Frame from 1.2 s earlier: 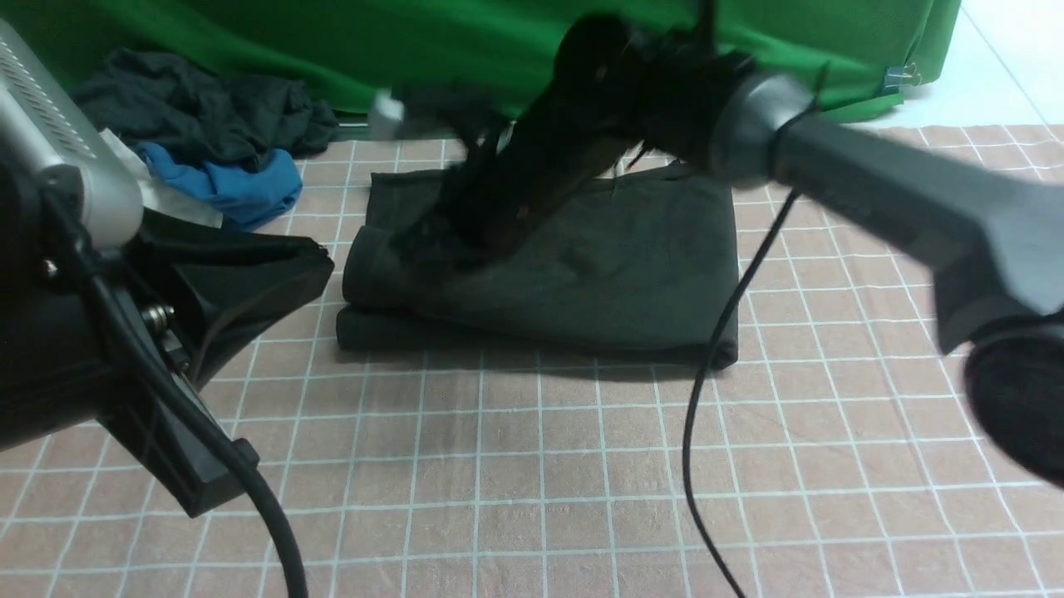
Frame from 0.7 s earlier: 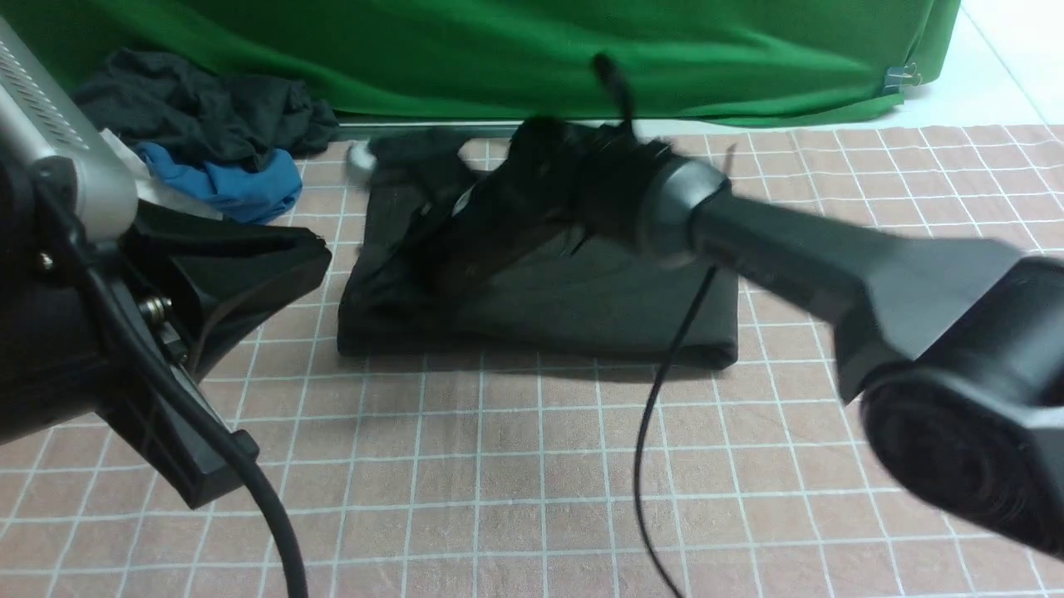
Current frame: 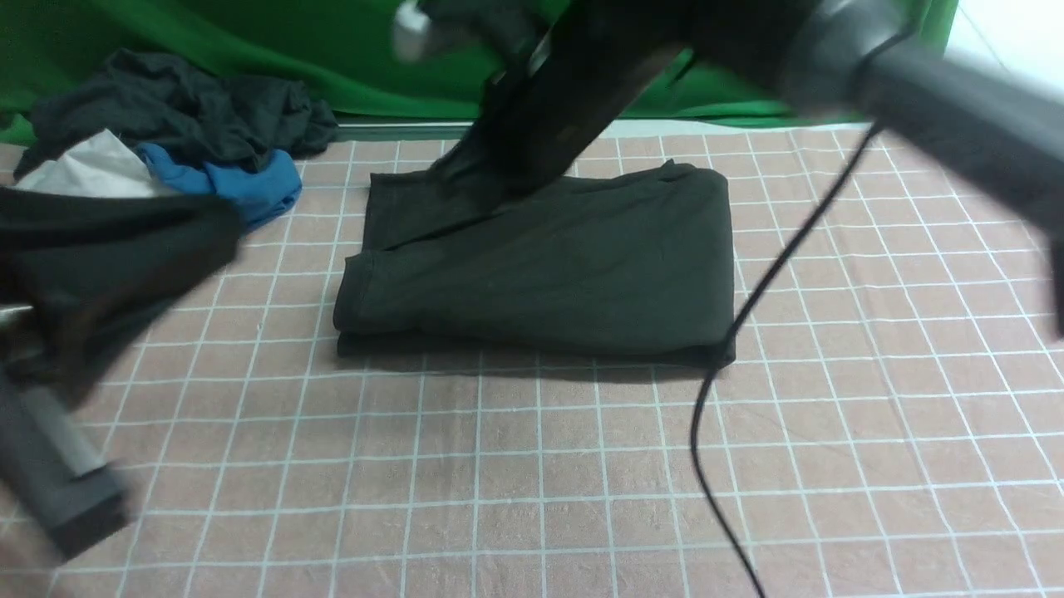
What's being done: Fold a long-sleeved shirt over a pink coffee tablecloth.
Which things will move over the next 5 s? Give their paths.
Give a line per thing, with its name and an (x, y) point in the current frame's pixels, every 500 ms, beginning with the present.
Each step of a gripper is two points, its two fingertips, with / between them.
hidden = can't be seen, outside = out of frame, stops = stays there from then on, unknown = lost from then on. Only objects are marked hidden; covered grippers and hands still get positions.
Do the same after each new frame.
robot's left gripper: (221, 230)/(224, 233) (58, 345)/(62, 347) (190, 462)/(193, 464) (213, 493)/(215, 496) (212, 493)/(215, 495) (213, 493)/(215, 496) (213, 493)/(215, 496) (186, 475)/(189, 477) (8, 439)/(12, 439) (57, 495)/(61, 495) (85, 504)/(88, 504)
robot's right gripper: (474, 206)/(477, 204) (612, 177)/(617, 174) (895, 386)/(900, 379) outside outside outside outside outside outside stops

